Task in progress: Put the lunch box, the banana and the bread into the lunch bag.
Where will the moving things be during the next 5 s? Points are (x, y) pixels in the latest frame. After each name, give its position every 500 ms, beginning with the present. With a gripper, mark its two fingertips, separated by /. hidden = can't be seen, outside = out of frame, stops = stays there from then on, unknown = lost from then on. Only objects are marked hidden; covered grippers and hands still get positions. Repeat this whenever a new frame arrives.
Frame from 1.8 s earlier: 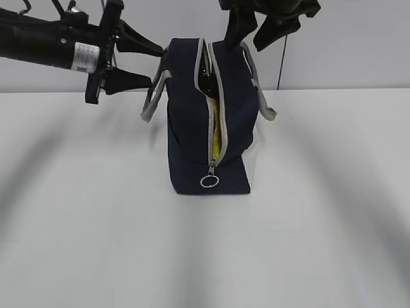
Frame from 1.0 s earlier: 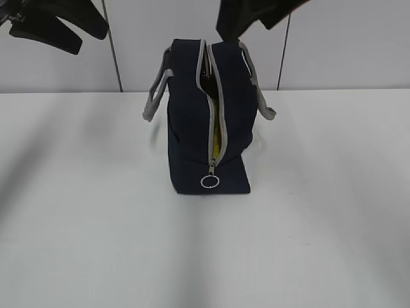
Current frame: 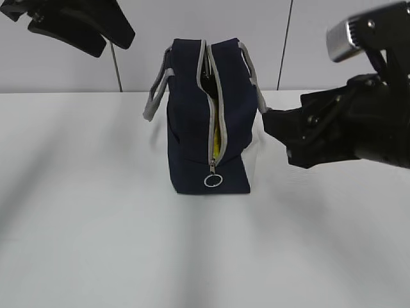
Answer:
robot's left gripper: (107, 49)/(130, 42) (105, 52)/(128, 45) (103, 123)/(126, 119) (102, 134)/(125, 131) (104, 144)/(126, 142) (103, 145)/(125, 144) (105, 148)/(127, 148) stops
robot's right gripper: (266, 128)/(297, 109) (271, 134)/(302, 116) (247, 189)/(270, 171) (215, 207)/(235, 188) (210, 198)/(228, 181) (203, 206)/(220, 189) (197, 204)/(214, 188) (191, 196)/(208, 181) (203, 186)/(207, 183) (206, 186)/(206, 186) (209, 183)/(209, 183)

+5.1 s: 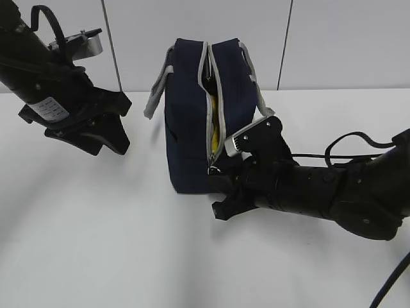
navy lunch bag: (208, 117) (208, 117) (207, 115) (206, 113) (204, 112) (201, 115) (199, 119) stops
robot's left gripper: (106, 149)/(128, 148) (106, 149)/(128, 148) (106, 151)/(128, 150) (108, 148)/(130, 147) (111, 165)/(130, 165) (114, 170)/(133, 170) (115, 165)/(134, 165) (117, 164)/(136, 164) (121, 149)/(140, 148) (145, 92)/(163, 92) (150, 100)/(168, 101)
robot's right gripper: (210, 183)/(210, 183) (204, 185)/(204, 185) (207, 164)/(207, 164) (208, 137)/(208, 137) (189, 91)/(189, 91) (188, 91)/(188, 91) (194, 62)/(194, 62) (203, 45)/(203, 45) (202, 40)/(202, 40) (200, 40)/(200, 40) (199, 40)/(199, 40)

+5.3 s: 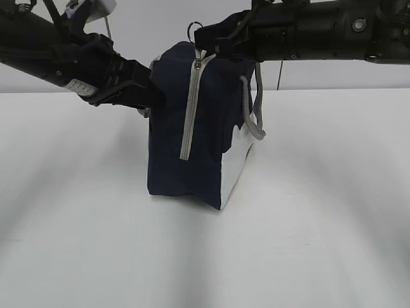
navy lunch bag: (199, 121) (198, 120) (199, 120) (199, 119) (199, 122) (196, 123) (194, 123) (194, 122) (194, 122) (194, 124) (193, 127)
robot's left gripper: (152, 102)/(167, 102) (159, 102)/(164, 102) (164, 106)/(164, 106) (166, 110)/(166, 110) (164, 120)/(164, 120) (160, 122)/(161, 122) (160, 122)/(161, 122) (159, 123)/(159, 123) (158, 125)/(158, 125) (156, 131)/(156, 131) (154, 134)/(154, 134)
robot's right gripper: (198, 39)/(198, 39) (198, 38)/(198, 38) (196, 38)/(196, 38) (197, 14)/(197, 14) (193, 30)/(193, 30) (185, 26)/(185, 26) (183, 15)/(183, 15) (188, 6)/(188, 6) (186, 7)/(186, 7) (196, 15)/(196, 15) (195, 28)/(195, 28)

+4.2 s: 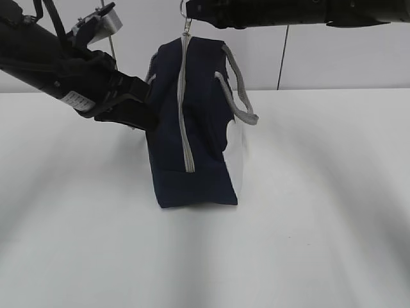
navy lunch bag: (194, 122) (193, 125) (192, 127) (192, 130) (191, 132) stops
robot's left gripper: (158, 127)/(158, 127) (155, 133)/(155, 133) (153, 135)/(153, 135) (149, 139)/(149, 139) (147, 141)/(147, 142) (153, 132)/(155, 132) (153, 69)/(168, 64) (145, 45)/(161, 38) (152, 54)/(166, 45) (157, 61)/(175, 49) (164, 64)/(180, 52)
robot's right gripper: (192, 9)/(192, 9) (197, 18)/(197, 18) (196, 32)/(196, 32) (195, 35)/(195, 35) (199, 43)/(199, 43) (199, 46)/(199, 46) (203, 47)/(203, 47) stops

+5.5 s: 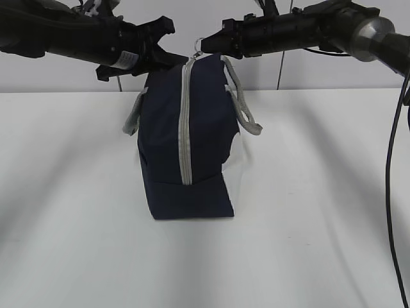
navy lunch bag: (189, 135) (189, 135) (191, 132) (193, 129) (195, 126) (192, 128) (188, 131) (183, 133) (179, 133) stops
robot's left gripper: (174, 62)/(175, 61) (179, 65)/(179, 64) (186, 62)/(187, 62) (187, 48)/(188, 48) (190, 50)/(190, 50) (188, 51)/(189, 51) (189, 49)/(191, 49) (158, 49)/(176, 41) (107, 52)/(127, 44) (51, 52)/(75, 46) outside
robot's right gripper: (203, 47)/(203, 47) (199, 36)/(199, 36) (198, 35)/(198, 35) (199, 35)/(199, 35) (199, 41)/(199, 41) (200, 62)/(200, 62) (200, 49)/(204, 51) outside outside outside (289, 9)/(312, 14)

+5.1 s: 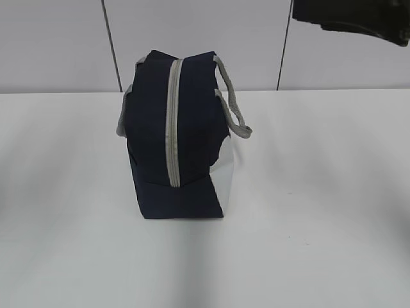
robot's right gripper: (295, 11)/(318, 16) (338, 35)/(362, 36) (372, 78)/(394, 71) (380, 74)/(403, 68) (373, 94)/(397, 86) (389, 71)/outside (390, 113)/outside (398, 163)/outside (393, 159)/outside (397, 189)/outside outside

